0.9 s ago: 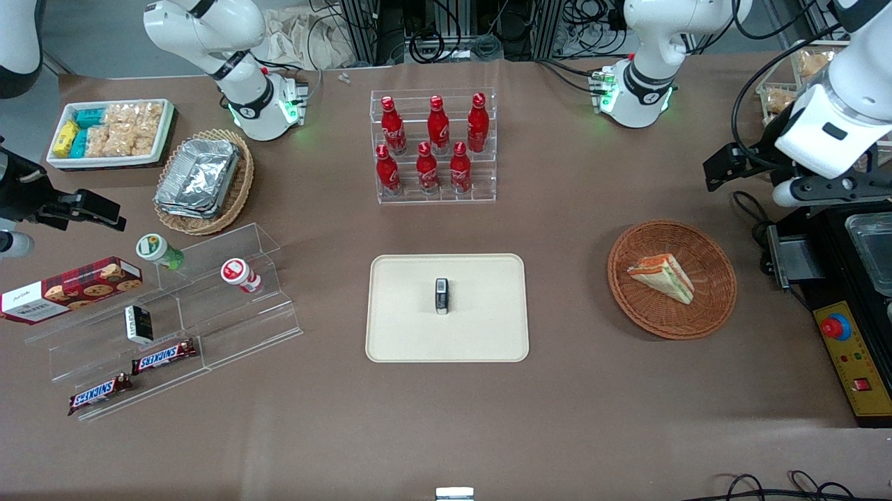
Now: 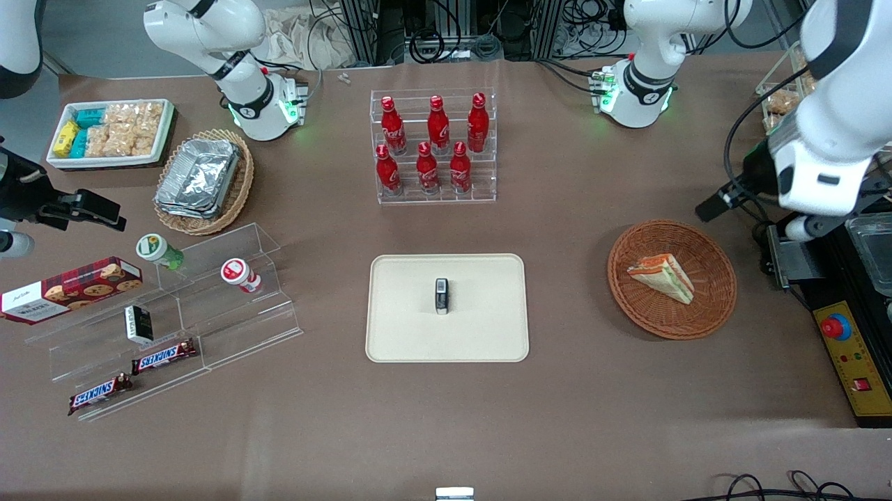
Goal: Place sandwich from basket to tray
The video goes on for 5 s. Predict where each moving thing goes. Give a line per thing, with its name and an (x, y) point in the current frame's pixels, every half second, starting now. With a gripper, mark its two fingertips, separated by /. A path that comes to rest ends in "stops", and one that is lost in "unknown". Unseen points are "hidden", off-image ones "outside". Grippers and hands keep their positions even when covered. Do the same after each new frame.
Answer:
wrapped triangular sandwich: (663, 277) (663, 277) (663, 277) (663, 277) (666, 274) (674, 260) (616, 266) (557, 271) (523, 287) (503, 296) (503, 295)
gripper: (702, 216)/(745, 190) (679, 257)/(706, 225) (673, 271)/(693, 240) (662, 284)/(680, 253) (660, 281)/(668, 267) (682, 250)/(690, 243) (649, 234)/(662, 232) (550, 243)/(563, 245) (505, 274)/(517, 275) (497, 281)/(508, 283) (490, 281)/(514, 284)

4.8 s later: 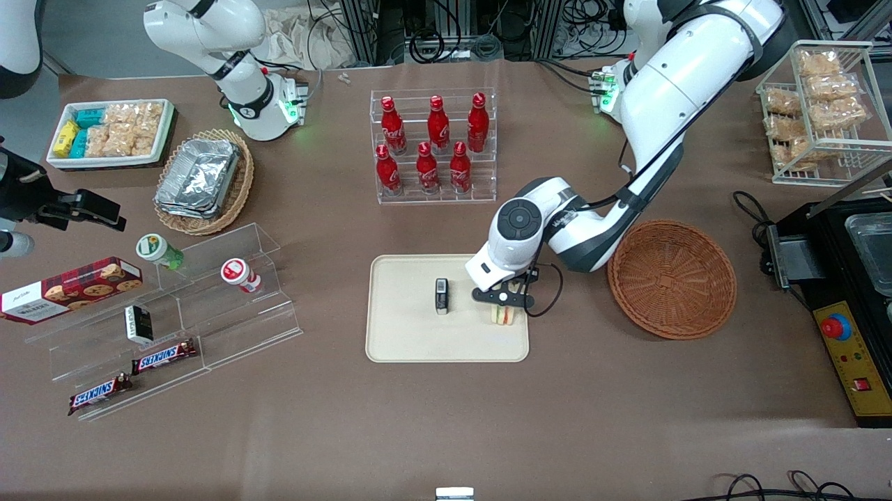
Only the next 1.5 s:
gripper: (495, 281)/(509, 283) (476, 283)/(515, 286) (509, 235)/(556, 236) (650, 209)/(704, 202)

